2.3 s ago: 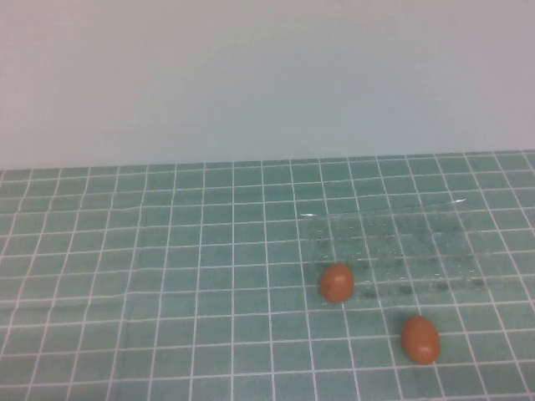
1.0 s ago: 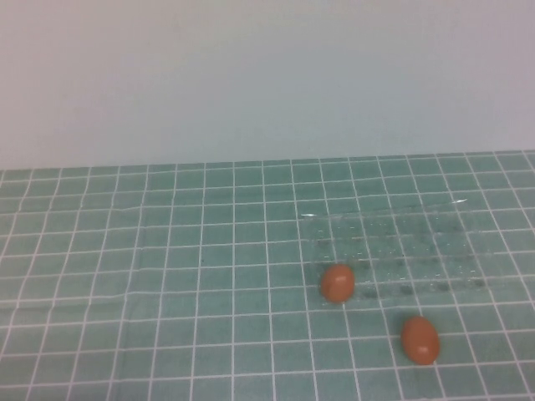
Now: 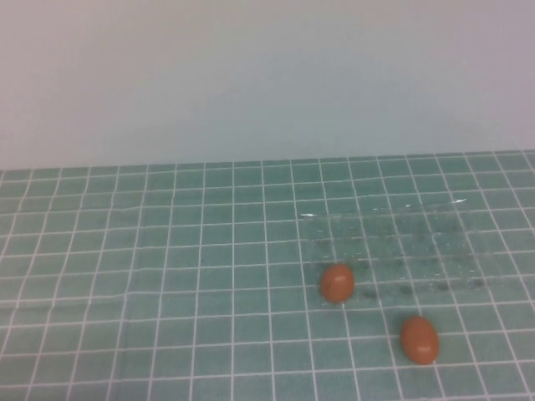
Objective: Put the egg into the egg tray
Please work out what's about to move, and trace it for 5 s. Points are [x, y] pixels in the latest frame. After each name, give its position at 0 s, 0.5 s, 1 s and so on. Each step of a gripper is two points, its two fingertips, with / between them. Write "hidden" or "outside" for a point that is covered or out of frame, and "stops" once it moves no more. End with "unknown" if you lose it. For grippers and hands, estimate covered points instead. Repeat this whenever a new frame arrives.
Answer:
brown egg: [420, 340] [420, 340] [420, 340] [420, 340] [420, 340] [420, 341] [419, 345] [411, 313] [401, 272] [394, 250] [389, 242]
robot's right gripper: outside outside outside [477, 241]/[487, 237] [414, 285]/[448, 275] [377, 299]/[413, 293] [377, 311]/[412, 306] [386, 314]/[413, 306] [369, 265]/[393, 252] [362, 198]/[387, 186] [373, 191]/[401, 177]

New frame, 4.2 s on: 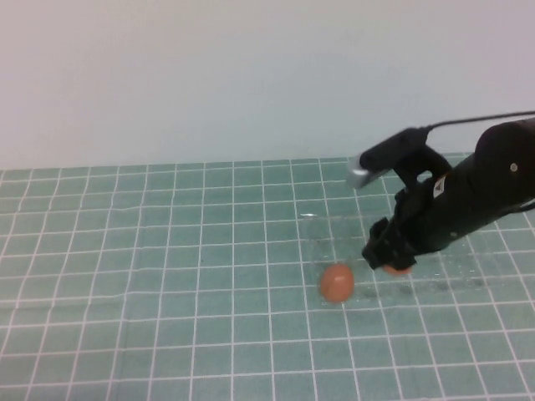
brown egg: [397, 256] [392, 247] [387, 238] [382, 236] [380, 259] [378, 270] [375, 277] stops
robot's right gripper: [360, 220]/[384, 206] [385, 194]/[413, 184] [368, 201]/[395, 185] [361, 214]/[387, 197] [364, 238]/[388, 223] [364, 253]/[388, 239] [363, 253]/[386, 239] [360, 255]/[389, 238] [354, 256]/[383, 237] [379, 190]/[381, 189] [476, 208]/[477, 208]

